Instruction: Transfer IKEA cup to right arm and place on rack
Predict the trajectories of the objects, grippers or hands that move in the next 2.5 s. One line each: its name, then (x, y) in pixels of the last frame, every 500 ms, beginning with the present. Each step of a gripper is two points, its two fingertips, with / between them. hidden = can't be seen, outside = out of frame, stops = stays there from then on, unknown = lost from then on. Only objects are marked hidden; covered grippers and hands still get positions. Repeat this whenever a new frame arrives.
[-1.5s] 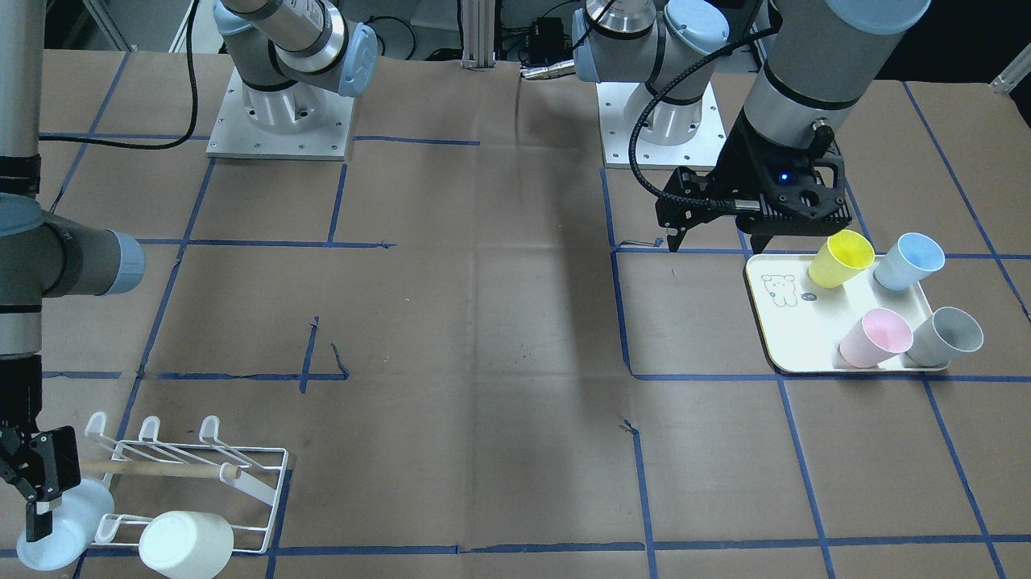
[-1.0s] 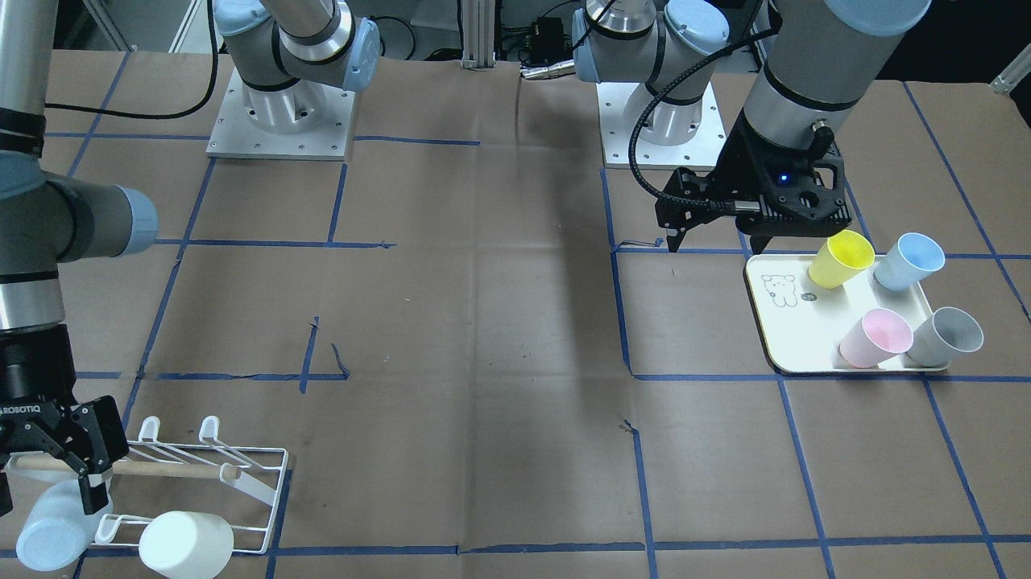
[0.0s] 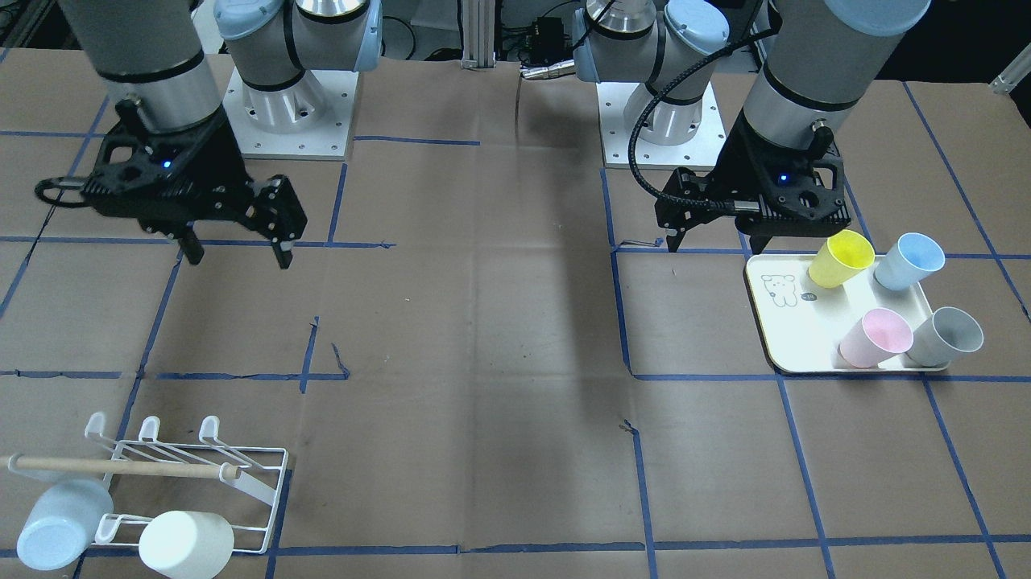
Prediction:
robot's right gripper: (283, 268)/(202, 265) (328, 194)/(251, 190) stops

